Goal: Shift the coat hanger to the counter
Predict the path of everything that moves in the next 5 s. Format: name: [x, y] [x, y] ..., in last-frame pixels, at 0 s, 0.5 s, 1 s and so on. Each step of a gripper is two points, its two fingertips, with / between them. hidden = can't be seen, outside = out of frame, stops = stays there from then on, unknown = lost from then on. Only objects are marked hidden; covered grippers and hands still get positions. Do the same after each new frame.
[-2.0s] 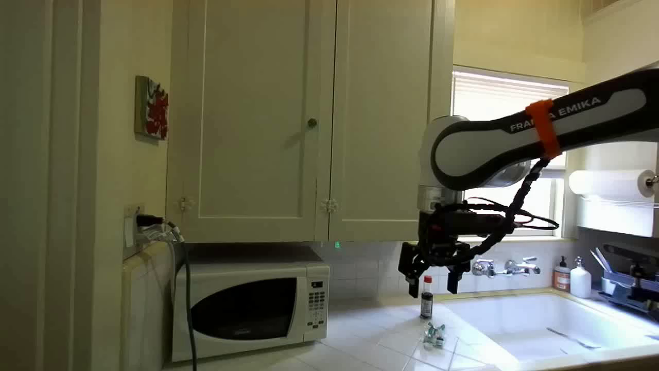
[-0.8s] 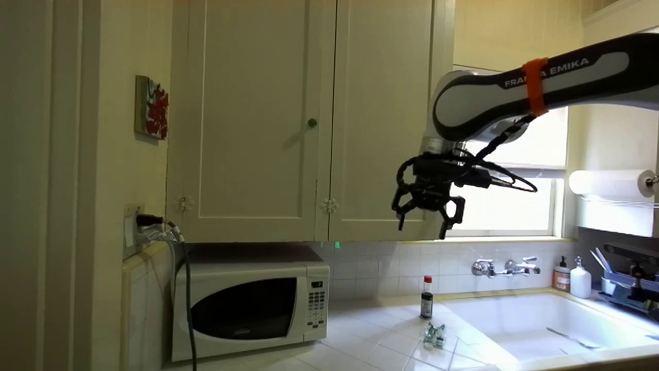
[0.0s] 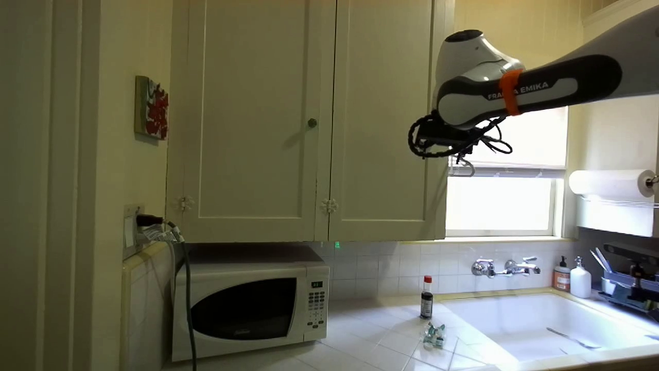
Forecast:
gripper: [457, 162]/[426, 158] [460, 148]/[433, 147] [482, 159]/[455, 157] [482, 160]/[456, 158] [479, 168]/[455, 166] [485, 167]/[461, 165] [487, 170]/[463, 168] [492, 171]/[468, 169] [507, 171]/[484, 171] [513, 168]/[490, 168] [499, 158]/[476, 159]

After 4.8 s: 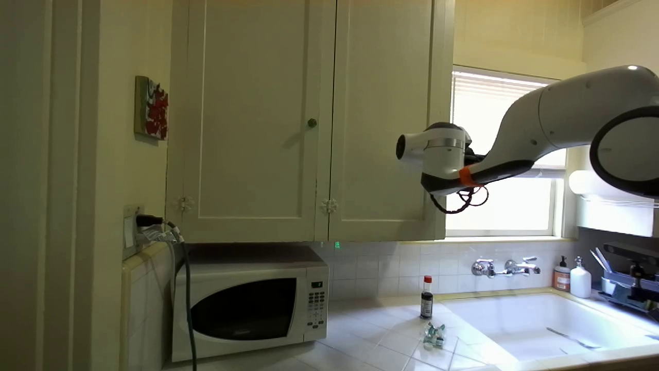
white plastic coat hanger: hidden [458, 165] [462, 164] [466, 163] [479, 162] [496, 162] [527, 177] [543, 233] [550, 278] [503, 261] [456, 243]
gripper: [507, 162]/[483, 162] [492, 156]/[475, 157] [488, 155]/[483, 156] [507, 148]/[502, 148] [524, 136]/[520, 136] [553, 134]/[549, 134] [585, 156]/[579, 157] [590, 178]/[583, 178] [555, 178]/[550, 177] [501, 170]/[497, 169] [456, 162]/[452, 160]

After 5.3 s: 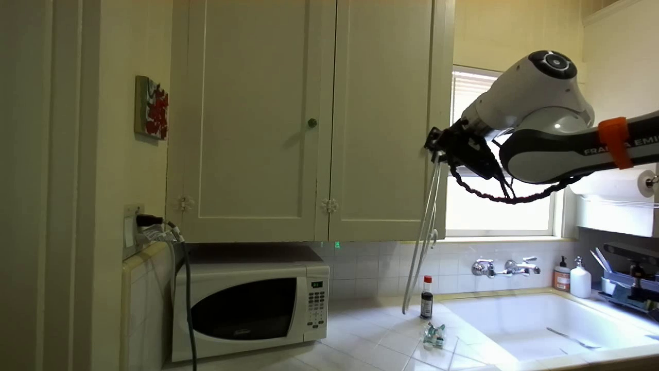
white plastic coat hanger: [424, 232] [407, 246] [390, 261] [378, 272] [389, 271] [380, 274] [360, 289] [342, 299] [317, 319] [339, 320] [364, 319]
gripper: [434, 162]/[431, 160] [407, 188]/[405, 186] [390, 206]/[388, 204] [377, 209]/[375, 208] [383, 207]/[381, 206] [383, 208]/[381, 207] [360, 228]/[357, 226] [342, 232]/[340, 230] [338, 266]/[335, 264] [373, 265]/[371, 263] [422, 261]/[420, 260]

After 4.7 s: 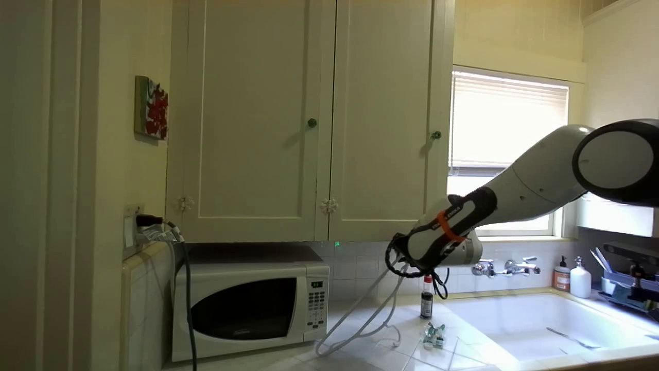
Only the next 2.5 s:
white plastic coat hanger: [364, 316] [365, 322] [368, 327] [375, 334] [382, 342] [386, 345]
gripper: [399, 262]/[397, 260] [421, 265]/[418, 263] [386, 293]/[383, 292] [390, 307]/[387, 307] [407, 312]/[398, 314] [428, 310]/[403, 315]

